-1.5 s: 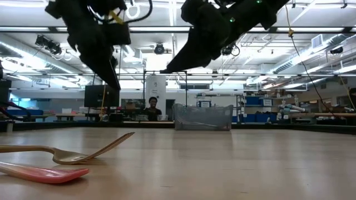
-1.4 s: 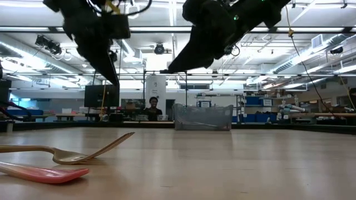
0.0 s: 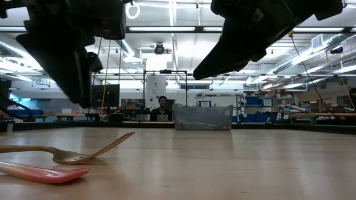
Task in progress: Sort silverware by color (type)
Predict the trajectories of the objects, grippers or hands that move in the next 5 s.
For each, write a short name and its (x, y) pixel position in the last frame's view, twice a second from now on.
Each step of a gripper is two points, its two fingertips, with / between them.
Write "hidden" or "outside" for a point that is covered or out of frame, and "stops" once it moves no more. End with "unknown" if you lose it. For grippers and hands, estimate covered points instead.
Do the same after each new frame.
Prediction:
gold fork: (60, 153) (60, 153) (60, 153) (60, 153) (59, 154) (61, 154) (68, 138) (80, 119) (107, 100) (132, 66) (155, 47)
robot's left gripper: (85, 105)/(77, 100) (66, 105)/(49, 97) (48, 131)/(29, 126) (47, 135)/(34, 135) (26, 156)/(5, 161) (29, 155)/(14, 160) (35, 155)/(33, 155) (82, 115)/(81, 115) (115, 98)/(114, 99) (133, 60)/(133, 61) (159, 49)/(159, 49)
robot's right gripper: (196, 74)/(196, 76) (196, 76)/(197, 78) (193, 73)/(194, 74) (189, 69)/(190, 71) (188, 67)/(188, 68) (188, 67)/(188, 68) (188, 67)/(188, 68) (192, 65)/(191, 67) (211, 58)/(212, 58) (223, 56)/(224, 56) (227, 51)/(227, 52)

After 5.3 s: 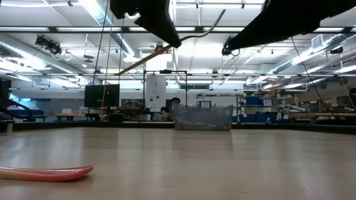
gold fork: (174, 43) (192, 52) (208, 52) (208, 33) (208, 17) (206, 13) (200, 12) (203, 12) (205, 13) (211, 14) (220, 21)
robot's left gripper: (178, 45)/(178, 45) (195, 49)/(195, 49) (210, 51)/(210, 52) (214, 37)/(215, 37) outside outside outside outside outside outside (200, 10)/(204, 7)
robot's right gripper: (230, 48)/(230, 49) (236, 29)/(235, 32) (236, 29)/(235, 32) (227, 31)/(227, 33) (215, 29)/(218, 29) (197, 36)/(203, 38) (201, 30)/(210, 30) (197, 14)/(204, 14) (194, 10)/(198, 10) (205, 15)/(207, 15) (206, 15)/(207, 15)

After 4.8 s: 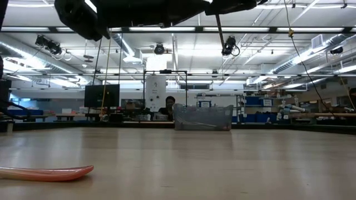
gold fork: (217, 15) (224, 29) (231, 44) (263, 57) (303, 63) (326, 55) (336, 40) (344, 32) (349, 28) hidden hidden
robot's left gripper: (203, 7)/(208, 4) (194, 11)/(197, 9) (187, 25)/(190, 25) (187, 25)/(190, 26) (187, 25)/(190, 26) (187, 24)/(190, 25) (184, 18)/(186, 18) (179, 20)/(179, 19) stops
robot's right gripper: (207, 13)/(209, 13) (205, 23)/(206, 24) (222, 57)/(222, 58) (270, 75)/(269, 77) (314, 72)/(314, 75) outside outside outside outside outside outside

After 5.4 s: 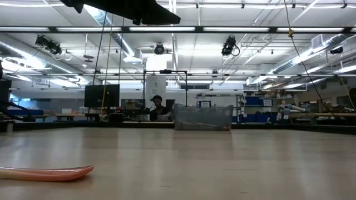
robot's left gripper: (179, 21)/(179, 20) (178, 23)/(177, 22) (169, 38)/(166, 34) (140, 60)/(135, 51) (112, 50)/(105, 34) (88, 40)/(79, 19) (68, 35)/(59, 11) (49, 40)/(39, 15) (18, 59)/(3, 31) outside outside
robot's right gripper: outside outside outside (343, 49)/(340, 56) (298, 40)/(296, 46) (276, 29)/(271, 36) (249, 31)/(245, 37) (234, 36)/(231, 42) (209, 60)/(206, 62) (190, 56)/(190, 58) (189, 56)/(189, 58)

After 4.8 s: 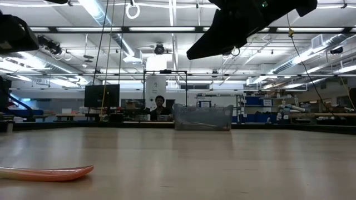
red-handled silver fork: (39, 174) (39, 174) (38, 173) (36, 172) (36, 171) (40, 161) (46, 145) (65, 127) (101, 104) (124, 90) (143, 78)
robot's left gripper: outside outside outside outside outside outside outside (41, 122)/(41, 122) (88, 108)/(88, 108) (124, 80)/(124, 80) (136, 77)/(135, 78)
robot's right gripper: (189, 56)/(189, 58) (190, 57)/(190, 59) (190, 58)/(190, 60) (190, 58)/(190, 60) (191, 58)/(191, 60) (192, 57)/(192, 59) (195, 59)/(195, 62) (208, 62)/(208, 66) (226, 67)/(222, 70) (242, 67)/(238, 71) (250, 74)/(245, 74)

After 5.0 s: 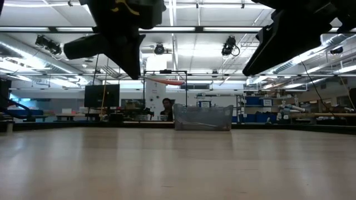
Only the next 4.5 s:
red-handled silver fork: (143, 78) (154, 83) (166, 84) (186, 82) (196, 72) (199, 79) (202, 87) (198, 96) (198, 99) (201, 114)
robot's left gripper: (136, 77)/(135, 78) (141, 93)/(141, 93) (161, 85)/(161, 85) (181, 84)/(181, 84) (193, 75)/(192, 75) (193, 83)/(193, 83) (197, 92)/(197, 92) (194, 99)/(195, 99) (192, 103)/(193, 103) (191, 103)/(194, 102)
robot's right gripper: (250, 74)/(245, 74) (253, 72)/(248, 74) (248, 69)/(245, 70) (245, 66)/(244, 67) (243, 63)/(242, 65) (236, 55)/(238, 60) (236, 54)/(238, 59) (237, 53)/(238, 58) (239, 50)/(239, 56) (240, 50)/(240, 55)

